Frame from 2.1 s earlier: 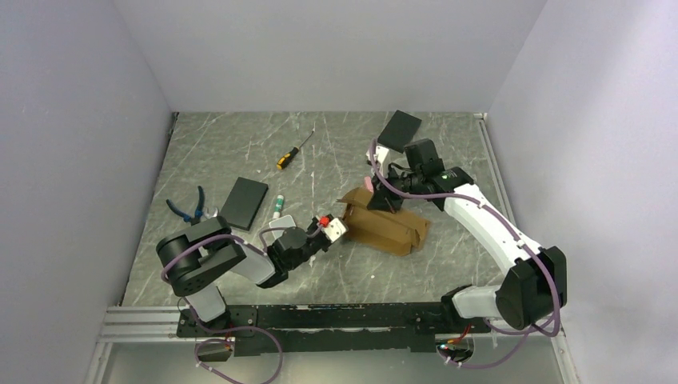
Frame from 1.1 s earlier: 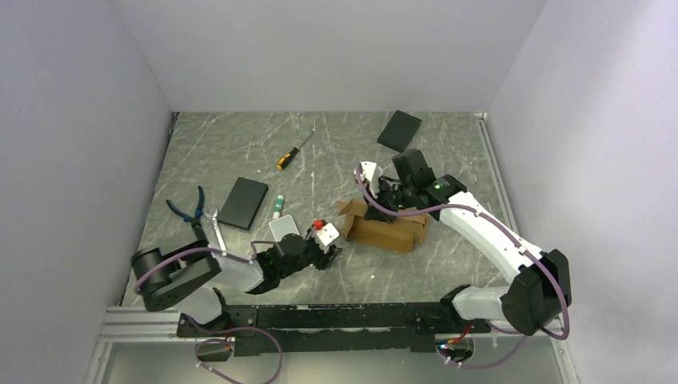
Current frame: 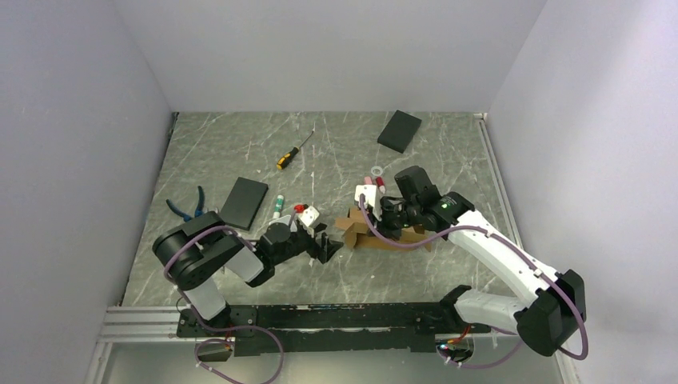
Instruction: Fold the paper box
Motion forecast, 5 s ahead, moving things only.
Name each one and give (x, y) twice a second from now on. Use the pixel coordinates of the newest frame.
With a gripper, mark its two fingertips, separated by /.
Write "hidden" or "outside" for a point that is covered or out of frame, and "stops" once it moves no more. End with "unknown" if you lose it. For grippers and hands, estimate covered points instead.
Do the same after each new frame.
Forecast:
brown cardboard box: (383, 230) (385, 231) (388, 232) (390, 232) (398, 222) (397, 217) (396, 212) (397, 206) (398, 203) (400, 200) (401, 197)
robot's left gripper: (328, 227)/(343, 243) (337, 220)/(351, 237) (342, 224)/(356, 240) (349, 221)/(357, 228) (349, 218)/(358, 226) (352, 206)/(363, 216) (353, 197)/(363, 207) (360, 196)/(366, 203) (359, 194)/(366, 202) stops
robot's right gripper: (368, 233)/(368, 233) (370, 239)/(370, 238) (371, 243)/(371, 243) (370, 245)/(370, 244) (373, 223)/(373, 223) (373, 212)/(373, 211) (374, 206)/(374, 206) (377, 199)/(377, 199) (380, 194)/(380, 194) (384, 188)/(384, 188) (388, 183)/(388, 183)

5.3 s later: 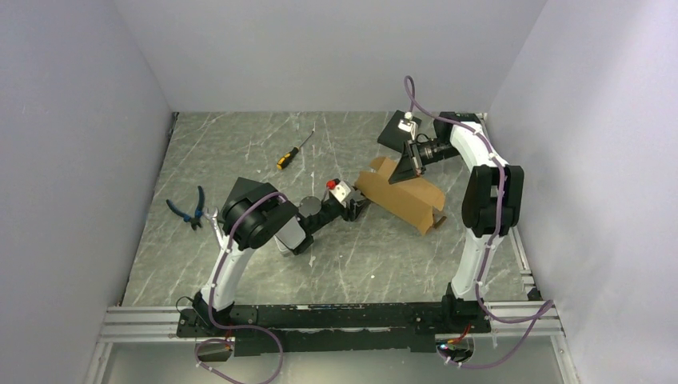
brown cardboard box: (402, 195) (403, 193) (403, 193) (403, 195) (399, 200) (378, 222) (369, 218) (365, 221) (361, 224) stops
robot's left gripper: (359, 188)/(369, 200) (367, 187)/(374, 195) (374, 190)/(374, 191) (371, 195)/(372, 195) (367, 197)/(368, 198) (347, 221)/(347, 222) (332, 220)/(333, 220) (324, 227)/(325, 227) (324, 229)/(325, 229) (327, 232)/(328, 232) (322, 241)/(330, 240)
robot's right gripper: (389, 181)/(389, 181) (389, 181)/(389, 181) (389, 180)/(389, 180) (389, 180)/(389, 180) (387, 173)/(392, 171) (388, 167)/(395, 161) (399, 181)/(408, 162) (400, 199)/(411, 176) (360, 230)/(360, 229) (359, 237)/(359, 237) (360, 239)/(360, 239)

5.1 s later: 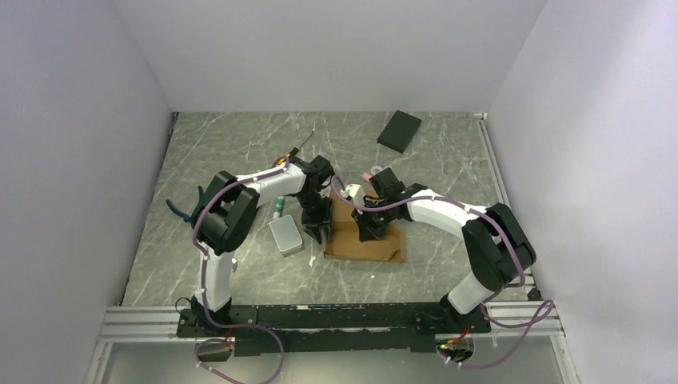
brown cardboard box: (362, 228) (360, 223) (354, 200) stops
robot's left gripper: (321, 243)/(330, 242) (323, 241)/(324, 241) (316, 221)/(316, 221) (316, 216)/(316, 216) (315, 223)/(315, 223) (317, 226)/(318, 226) (320, 227)/(320, 227) (323, 229)/(323, 229) stops
robot's right gripper: (360, 239)/(360, 239) (358, 232)/(359, 231) (389, 198)/(401, 191) (376, 209)/(393, 202) (379, 210)/(385, 196) (379, 212)/(379, 212) (397, 198)/(397, 198) (396, 191)/(396, 191) (390, 192)/(390, 192) (380, 202)/(381, 202) (379, 202)/(380, 202)

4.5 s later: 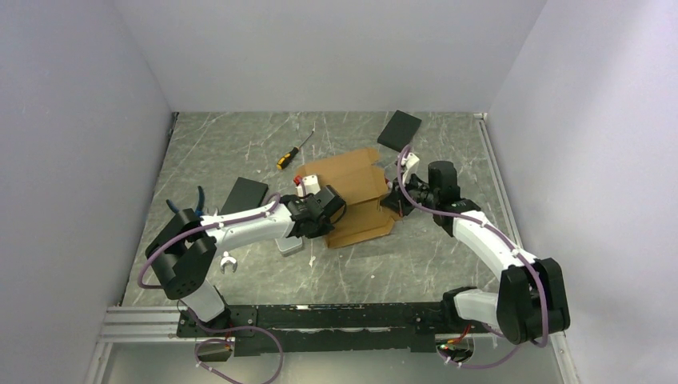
robot's right gripper: (381, 201)/(381, 201) (379, 202)/(379, 202) (381, 207)/(381, 207) (385, 225)/(385, 224) (387, 220)/(387, 220) (391, 214)/(391, 214) (388, 221)/(388, 221) (383, 224)/(383, 224) (395, 207)/(404, 196) (392, 204)/(393, 203) (394, 201)/(394, 201)

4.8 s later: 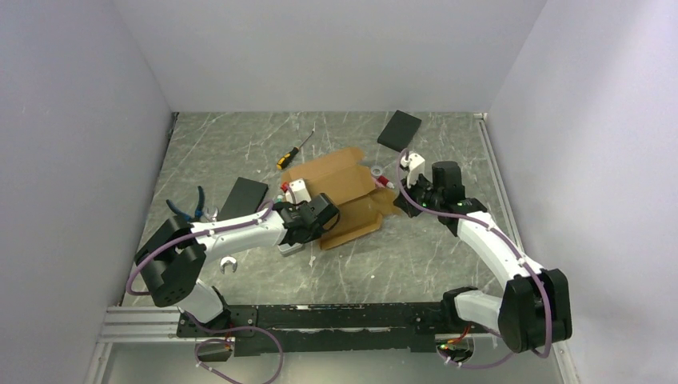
robot's right gripper: (394, 201)/(395, 201) (389, 204)/(389, 204) (382, 208)/(382, 208) (381, 211)/(381, 210) (376, 216)/(381, 212) (377, 217)/(382, 212) (380, 212)/(380, 212) stops

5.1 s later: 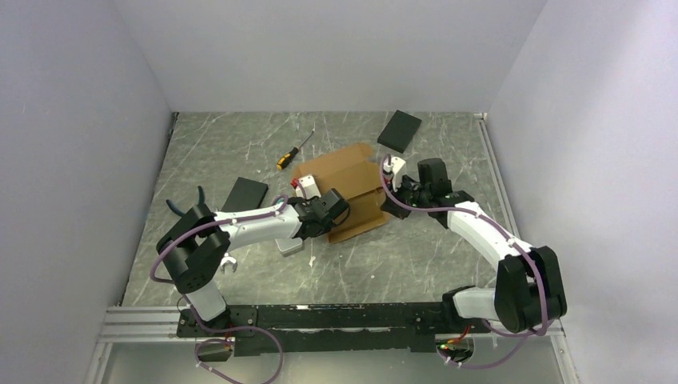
robot's right gripper: (381, 207)/(382, 206) (393, 202)/(405, 192) (389, 208)/(401, 200) (389, 202)/(396, 194) (384, 209)/(388, 201) (380, 207)/(384, 201) (378, 206)/(385, 199) (378, 206)/(387, 198) (375, 200)/(382, 195) (374, 198)/(381, 193) (380, 194)/(380, 194)

